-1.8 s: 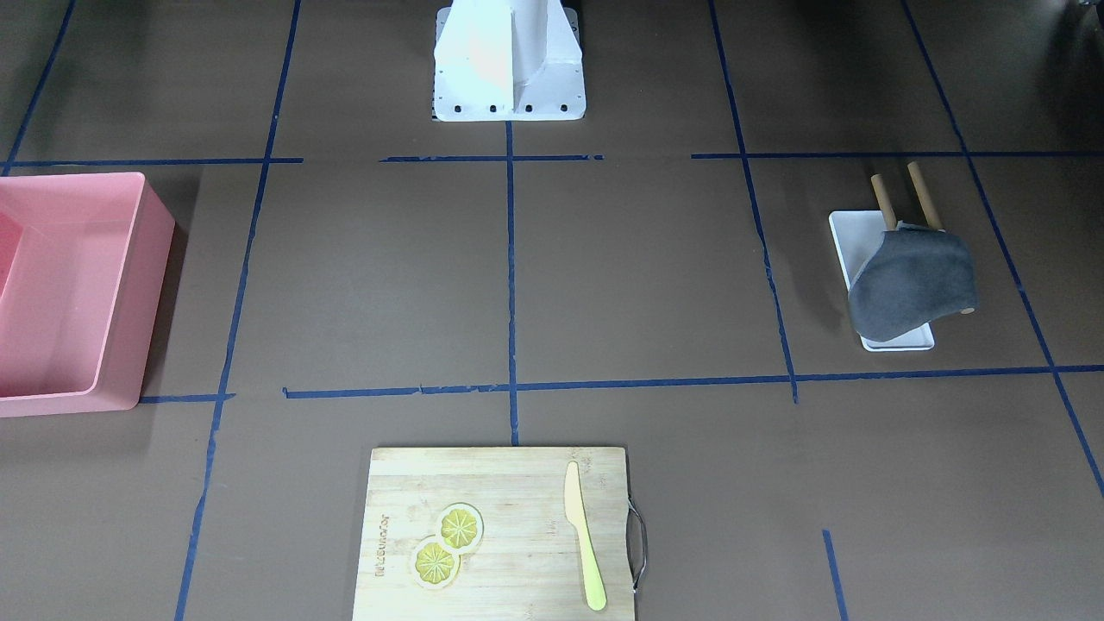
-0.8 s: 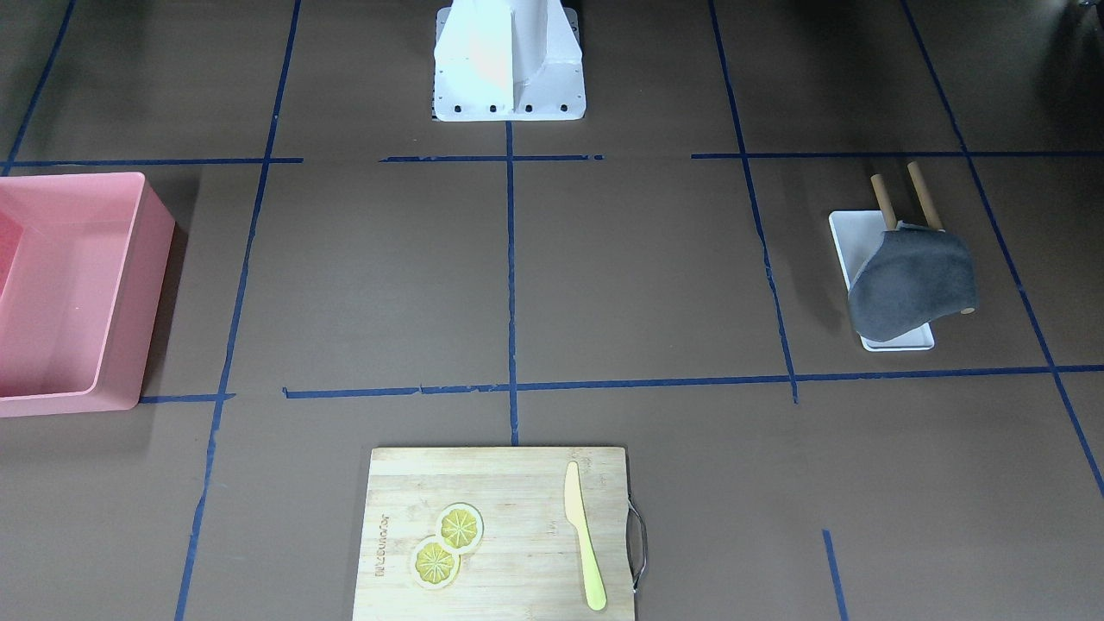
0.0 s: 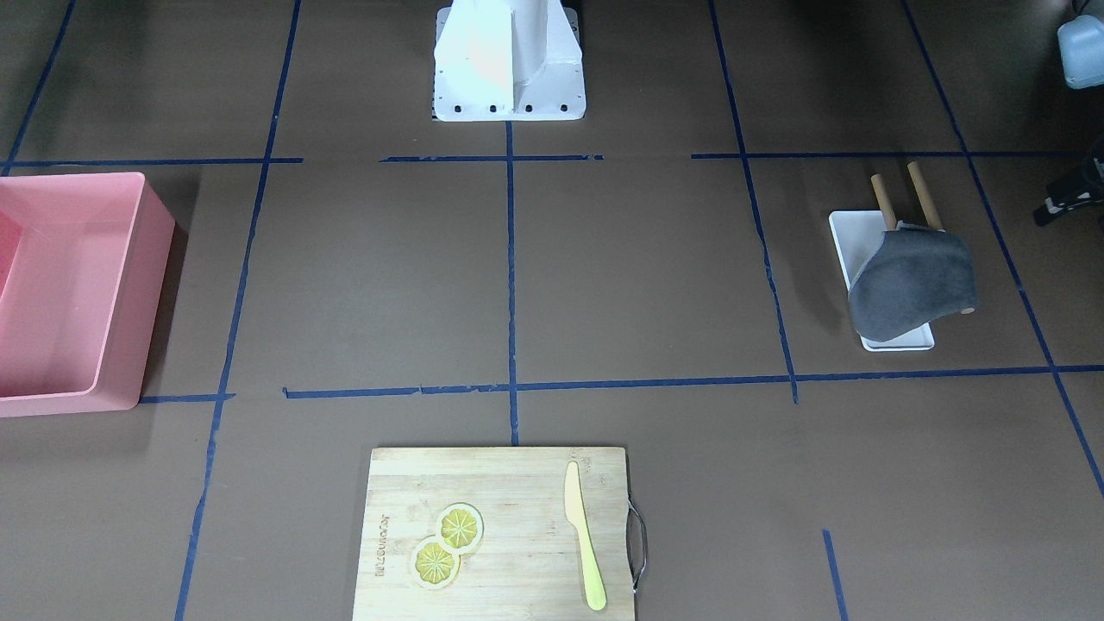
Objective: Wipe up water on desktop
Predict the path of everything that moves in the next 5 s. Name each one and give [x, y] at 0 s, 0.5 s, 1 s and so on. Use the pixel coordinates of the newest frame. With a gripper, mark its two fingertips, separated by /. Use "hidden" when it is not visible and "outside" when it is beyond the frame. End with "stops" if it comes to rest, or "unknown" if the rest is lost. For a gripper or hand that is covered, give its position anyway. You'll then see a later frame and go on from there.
grey cloth: [909, 281] [909, 281] [909, 281] [909, 281] [909, 280] [886, 280] [849, 281] [699, 264] [602, 252] [550, 253] [513, 262]
robot's left gripper: [1099, 226]/[1039, 220] [1044, 240]/[982, 235] [1009, 251]/[953, 246] [977, 256]/[945, 252] [963, 255]/[952, 253] [940, 244]/[939, 244] [886, 237]/[885, 237] [720, 222]/[719, 222] [605, 207]/[603, 207] [568, 202]/[567, 202] [521, 212]/[519, 212]
robot's right gripper: outside outside outside outside outside outside outside outside [59, 233]/outside [185, 230]/[119, 267] [287, 218]/[224, 257]

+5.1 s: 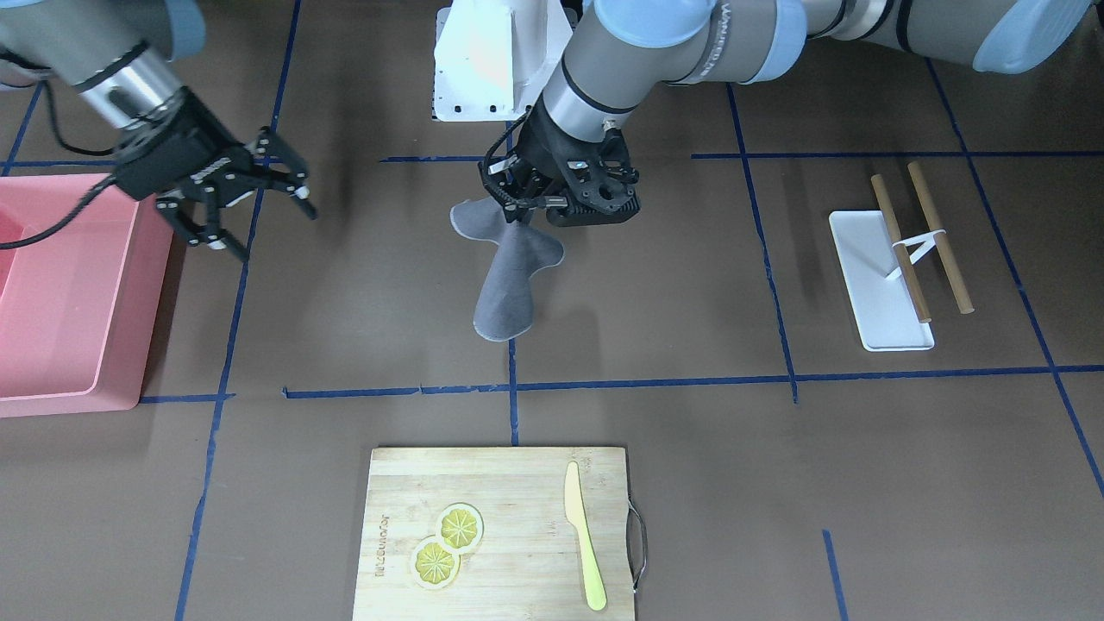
grey cloth: [507, 264] [492, 260] [477, 255] [463, 250] [460, 237] [458, 233] [457, 236] [456, 238] [454, 241] [405, 267] [346, 298]
robot's left gripper: [511, 216]/[510, 216] [479, 226]/[477, 226] [466, 217]/[465, 217] [457, 197]/[456, 197] [449, 178]/[448, 178] [444, 171]/[443, 171] [445, 171]/[444, 171] [446, 171]/[443, 172] [473, 170]/[427, 176] [546, 208]/[487, 214] [630, 252]/[572, 259]
robot's right gripper: [308, 215]/[246, 254] [417, 184]/[360, 225] [472, 164]/[417, 204] [477, 174]/[419, 209] [476, 180]/[418, 213] [478, 177]/[421, 210] [469, 190]/[432, 211] [450, 205]/[440, 210] [442, 208]/[438, 210] [405, 219]/[400, 221] [328, 261]/[323, 262]

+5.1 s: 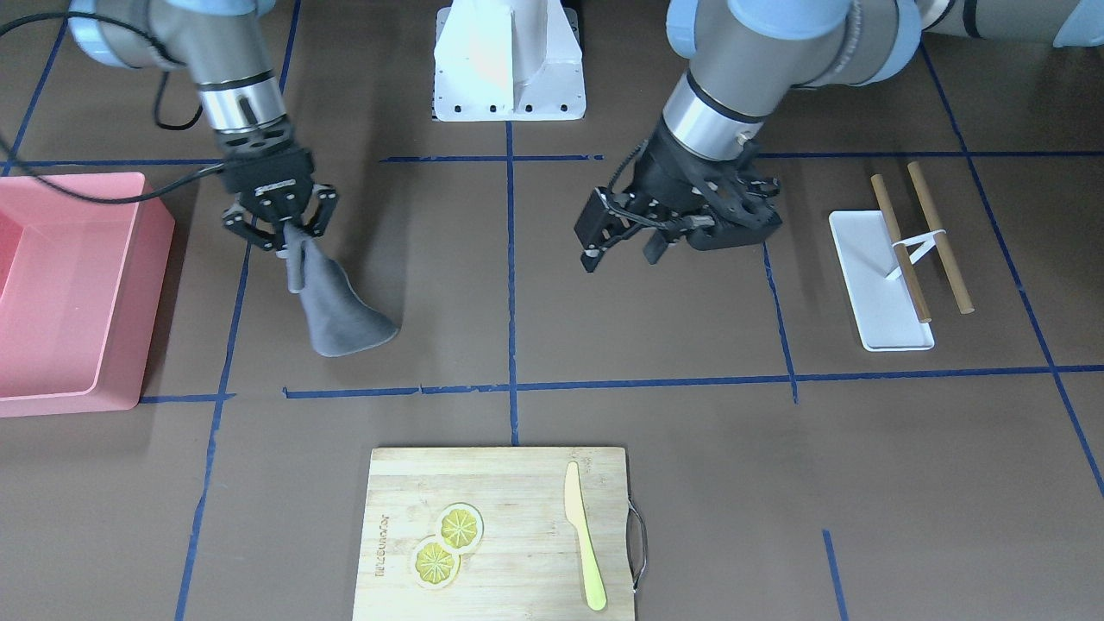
grey cloth: [336, 304] [348, 288] [359, 273] [369, 266] [379, 261] [406, 260] [439, 260] [453, 262] [403, 269] [275, 258] [129, 242]
robot's left gripper: [645, 259]/[587, 266] [724, 289]/[667, 298] [826, 308]/[767, 313] [903, 316]/[841, 319] [939, 318]/[875, 321] [981, 320]/[913, 322] [989, 318]/[919, 320] [991, 316]/[922, 319] [993, 315]/[924, 318] [997, 315]/[927, 318] [1010, 313]/[940, 317]
robot's right gripper: [310, 267]/[305, 269] [232, 266]/[227, 267] [321, 238]/[316, 239] [443, 224]/[439, 225] [375, 242]/[371, 243] [302, 254]/[298, 254] [391, 239]/[387, 240] [468, 234]/[463, 234] [389, 254]/[385, 254] [279, 247]/[275, 247] [108, 212]/[103, 212]

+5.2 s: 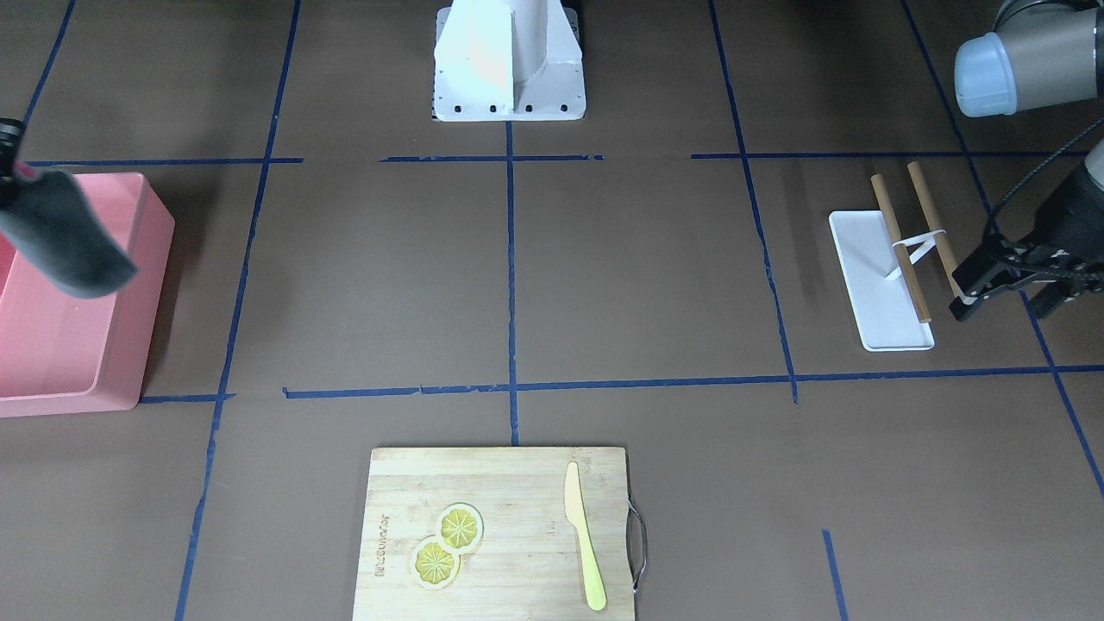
grey cloth: [64, 235] [62, 253] [60, 271] [59, 290] stops
robot's left gripper: [1028, 313]/[955, 315] [1055, 310]/[978, 310] [1058, 303]/[982, 303] [1063, 296]/[987, 296] outside/[1057, 261] outside outside outside outside stops
robot's right gripper: [17, 195]/[11, 196] outside outside [19, 234]/outside outside outside outside outside outside stops

